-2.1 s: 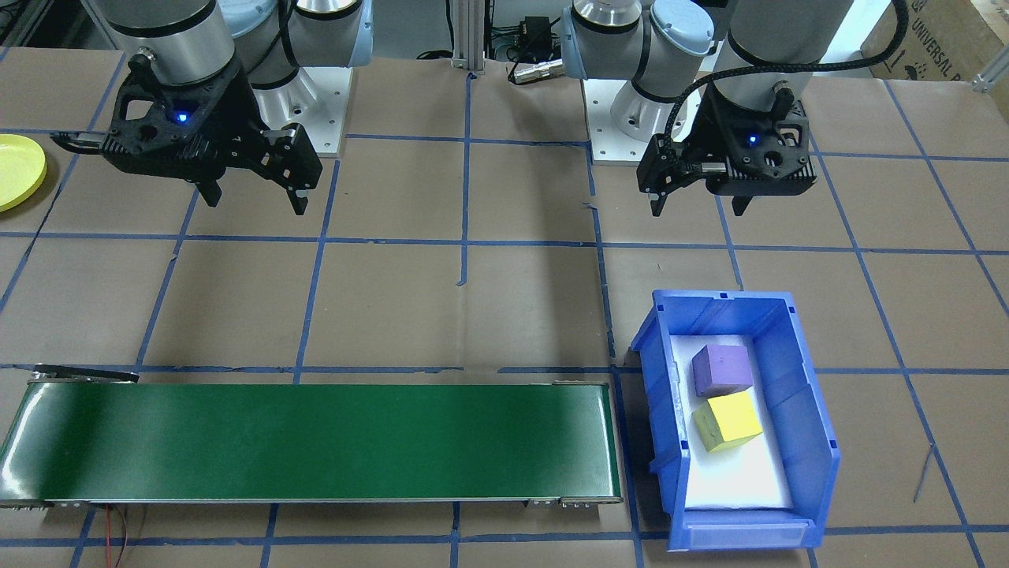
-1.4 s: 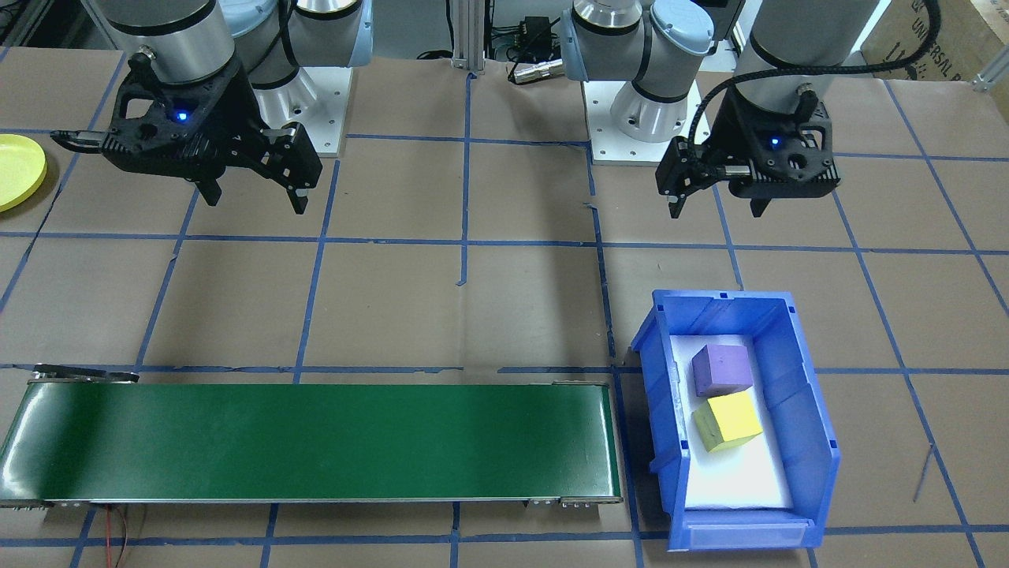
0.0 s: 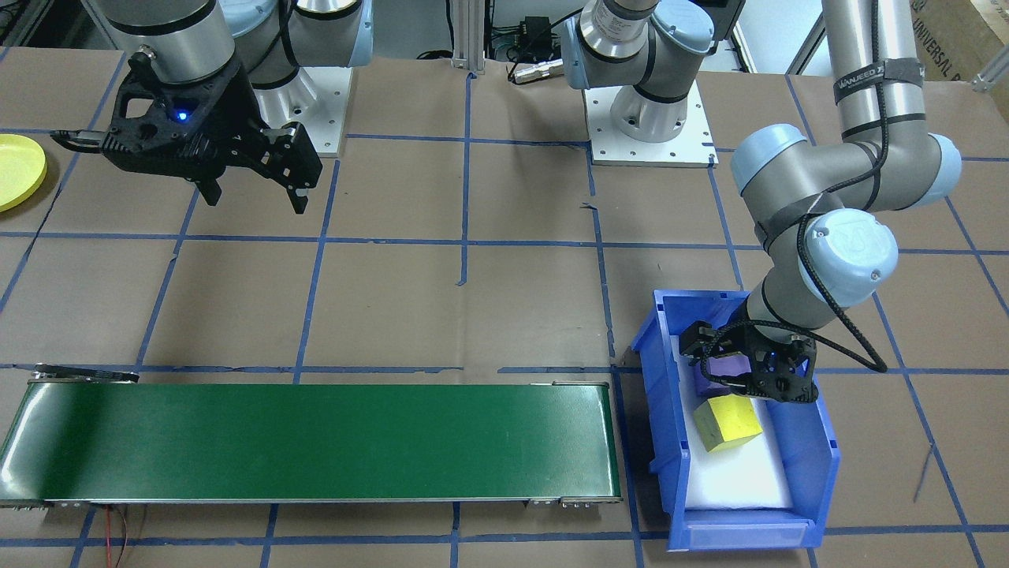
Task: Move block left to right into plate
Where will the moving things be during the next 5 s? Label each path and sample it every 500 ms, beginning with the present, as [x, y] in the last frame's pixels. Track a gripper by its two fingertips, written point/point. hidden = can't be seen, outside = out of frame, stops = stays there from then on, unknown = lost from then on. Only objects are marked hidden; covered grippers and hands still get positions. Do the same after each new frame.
purple block: [722, 369] [722, 369] [722, 369] [725, 368] [715, 343] [691, 333] [634, 366] [577, 399] [528, 424] [504, 424] [481, 424]
robot's left gripper: [756, 369]/[694, 362] [757, 369]/[695, 362] [728, 369]/[706, 366] [732, 361]/[715, 359] [764, 322]/[742, 320] [684, 321]/[661, 316] [572, 373]/[551, 370] [580, 402]/[515, 393] [627, 414]/[556, 408] [779, 410]/[705, 418] [806, 414]/[740, 427]
robot's right gripper: [299, 207]/[218, 199] [299, 207]/[218, 199] [300, 207]/[219, 199] [301, 207]/[220, 199] [301, 208]/[221, 200] [301, 208]/[221, 200] [301, 208]/[221, 200] [301, 208]/[221, 200] [302, 208]/[222, 200] [301, 209]/[221, 201] [283, 222]/[201, 212]

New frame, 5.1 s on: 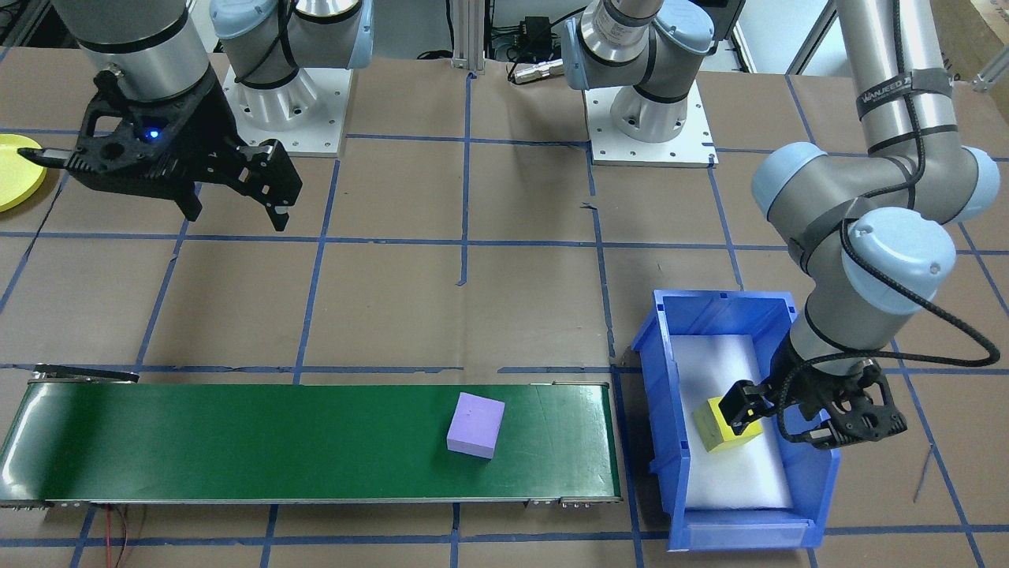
purple block: [475, 424] [447, 425] [420, 426] [393, 426] [366, 426] [341, 426] [316, 426] [294, 426] [273, 426] [253, 426] [227, 428]
yellow block: [727, 421] [735, 419] [743, 417] [723, 409] [617, 385] [590, 402] [564, 418] [542, 424] [523, 424] [503, 424] [478, 424]
robot's left gripper: [796, 417]/[732, 431] [746, 419]/[701, 431] [724, 426]/[713, 429] [731, 407]/[717, 409] [613, 386]/[598, 384] [594, 410]/[541, 404] [619, 414]/[550, 407] [667, 353]/[592, 351] [731, 235]/[653, 239] [729, 215]/[653, 219] [717, 217]/[642, 218]
robot's right gripper: [272, 233]/[190, 223] [258, 319]/[174, 313] [282, 398]/[207, 392] [239, 424]/[174, 417] [204, 426]/[146, 422] [204, 423]/[146, 420] [208, 417]/[151, 414] [209, 415]/[152, 412] [213, 416]/[156, 415] [221, 415]/[165, 415] [225, 414]/[169, 414]

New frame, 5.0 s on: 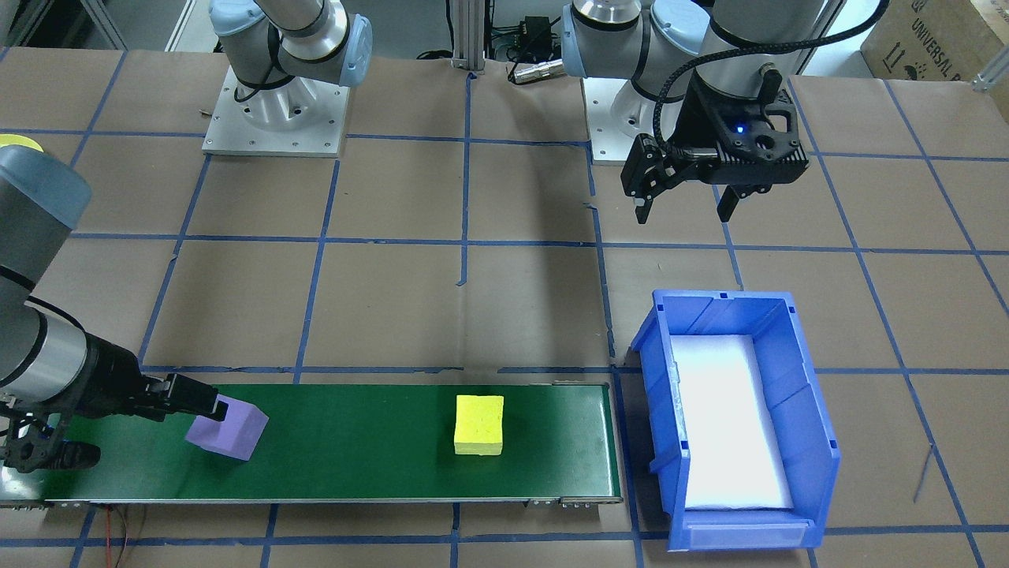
purple block: [227, 428] [205, 430] [170, 428] [108, 414] [45, 401] [0, 391] hidden hidden hidden hidden hidden
yellow block: [478, 424] [447, 424] [417, 424] [392, 424] [367, 424] [342, 424] [319, 424] [295, 424] [267, 424] [239, 424] [214, 424]
robot's right gripper: [225, 414]/[169, 414] [227, 419]/[172, 419] [223, 430]/[186, 428] [200, 423]/[181, 421] [104, 425]/[82, 423] outside outside outside outside outside outside

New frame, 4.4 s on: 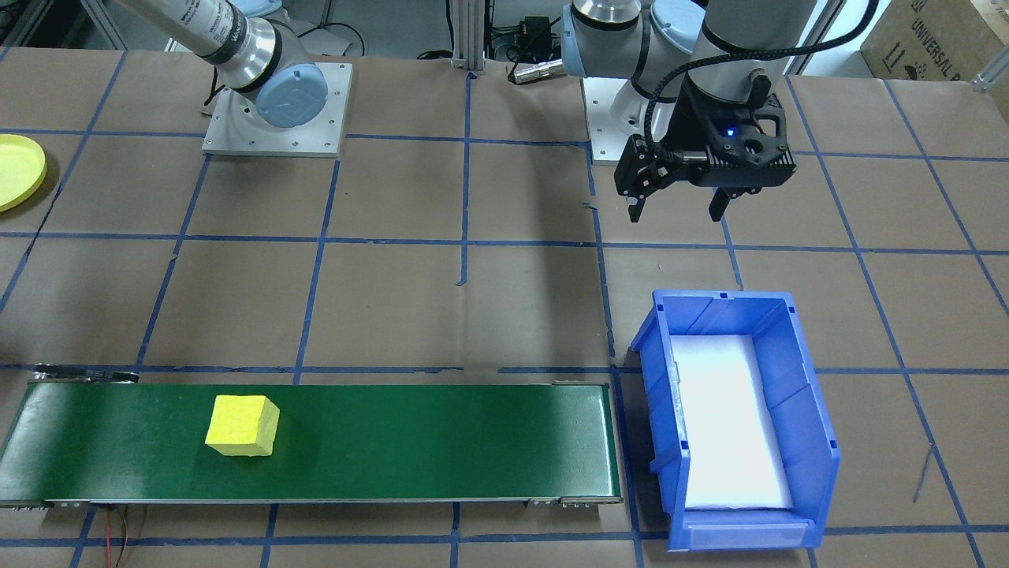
yellow block: [241, 424] [217, 424] [191, 425] [165, 425] [139, 426] [121, 427] [110, 428] hidden hidden hidden hidden
robot's right gripper: outside outside outside [108, 401]/[45, 403] [152, 421]/[92, 422] [153, 431]/[121, 430] [129, 424]/[108, 423] [34, 361]/[10, 360] outside outside outside

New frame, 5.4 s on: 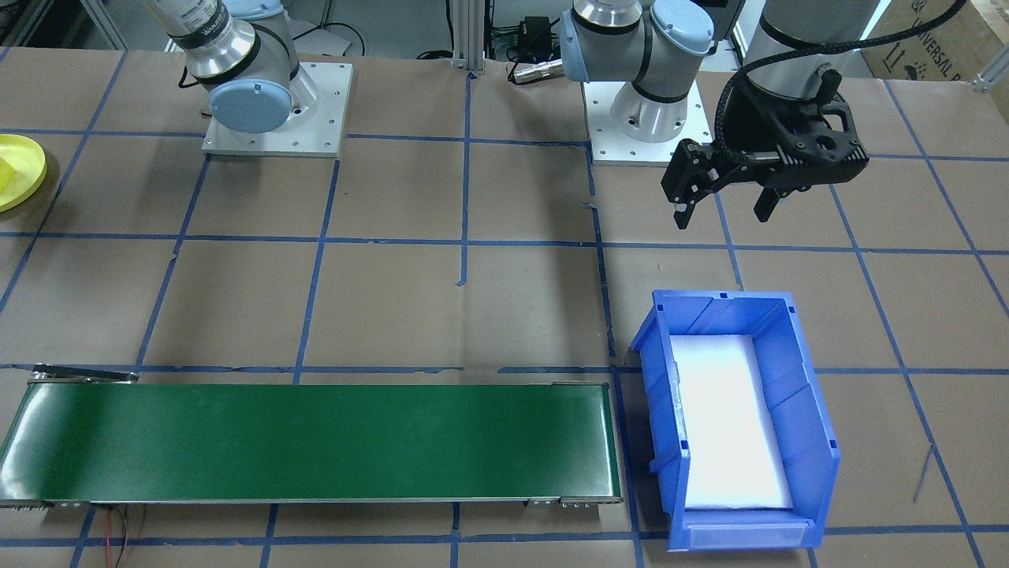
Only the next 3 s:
robot's right gripper: outside outside outside outside [70, 217]/outside [230, 194]/[148, 180] [283, 192]/[204, 178]

